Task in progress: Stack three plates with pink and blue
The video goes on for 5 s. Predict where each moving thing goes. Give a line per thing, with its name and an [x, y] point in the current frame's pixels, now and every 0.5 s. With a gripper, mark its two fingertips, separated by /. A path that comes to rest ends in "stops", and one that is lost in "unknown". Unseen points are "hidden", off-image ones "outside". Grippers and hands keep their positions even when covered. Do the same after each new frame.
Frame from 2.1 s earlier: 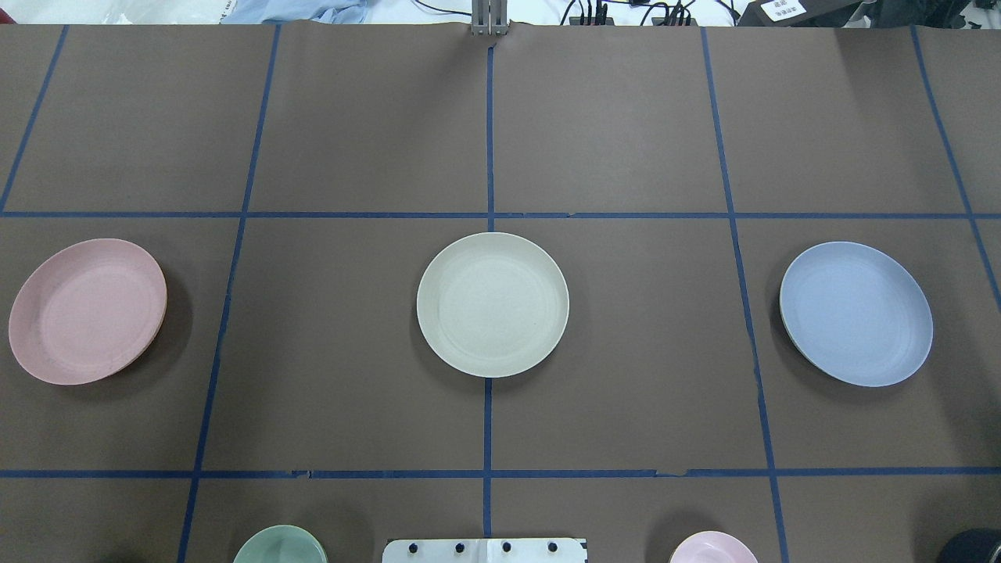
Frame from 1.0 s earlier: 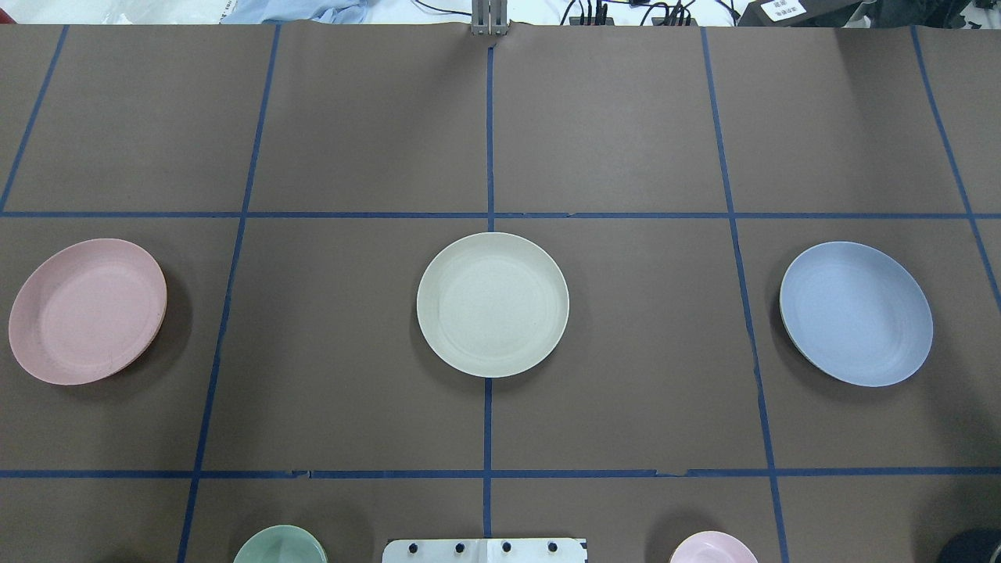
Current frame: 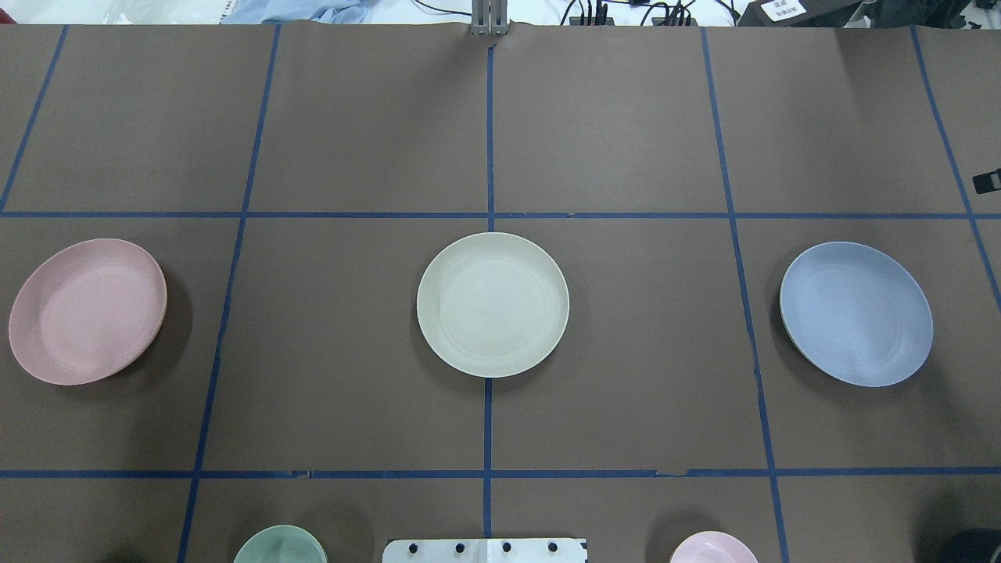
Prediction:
pink plate: [88, 311] [89, 311] [91, 311] [92, 311] [108, 313] [125, 289] [143, 261] [250, 181] [414, 191] [447, 237] [480, 283]
robot's left gripper: outside outside outside/[24, 276] [30, 294]/[60, 298] [47, 296]/[48, 296] [55, 289]/[56, 290] [78, 248]/[80, 248] [176, 171]/[178, 170] [341, 196]/[343, 196] [407, 260]/[408, 260] [421, 293]/[422, 293]
robot's right gripper: [989, 184]/outside [961, 189]/outside [962, 191]/outside [962, 192]/outside [962, 193]/outside [961, 194]/outside [959, 195]/outside [959, 195]/outside [957, 196]/outside stops

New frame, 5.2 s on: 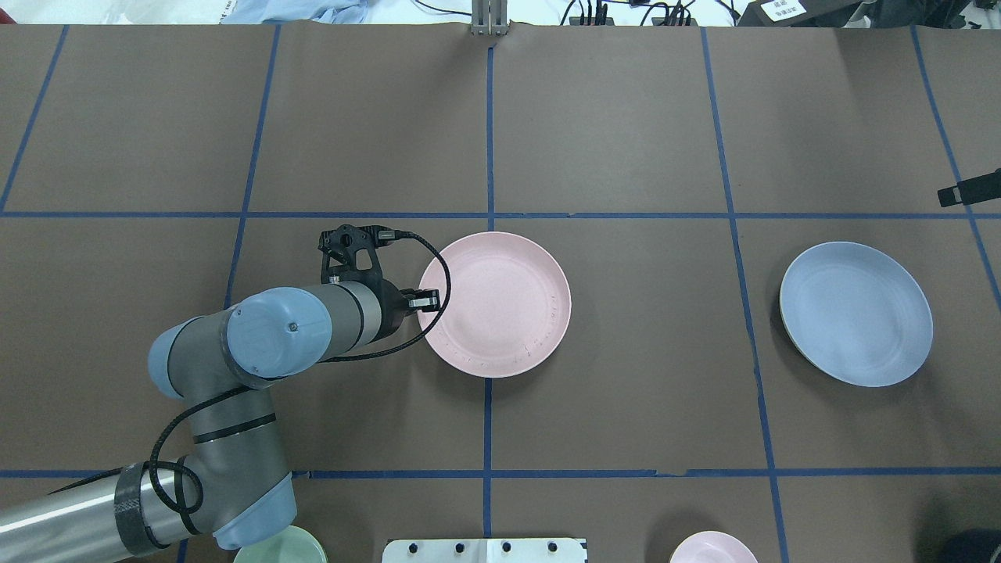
blue plate: [856, 313] [856, 313] [856, 313] [856, 313] [856, 313] [846, 314] [814, 296] [693, 215] [561, 184] [517, 250] [491, 295]
robot's left gripper: [419, 296]/[426, 295] [350, 264]/[408, 270] [182, 195]/[240, 219] [111, 181]/[170, 211] [110, 182]/[168, 212] [111, 182]/[169, 212] [111, 182]/[169, 211] [105, 180]/[164, 209] [36, 142]/[95, 176] outside/[48, 160] outside/[47, 160]
robot's right gripper: [950, 197]/outside [934, 210]/[993, 202] [904, 267]/[962, 260] [908, 297]/[951, 293] [918, 306]/[949, 304] [920, 311]/[937, 310] [897, 291]/[899, 291] [778, 196]/[781, 197] [613, 204]/[616, 206] [567, 280]/[569, 281] [566, 310]/[569, 311]

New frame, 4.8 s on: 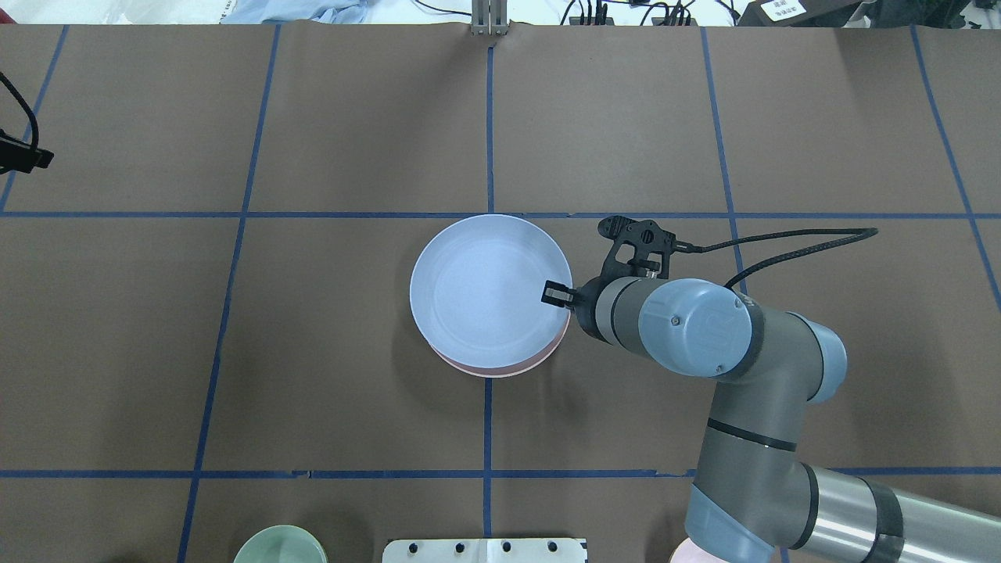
robot's left gripper: outside/[47, 160] outside/[46, 160] outside/[38, 168] outside outside outside outside outside outside outside outside
robot's right gripper: [567, 301]/[570, 302] [554, 315]/[580, 321] [590, 243]/[651, 252] [748, 148]/[816, 139] [984, 160]/outside outside outside outside outside outside outside

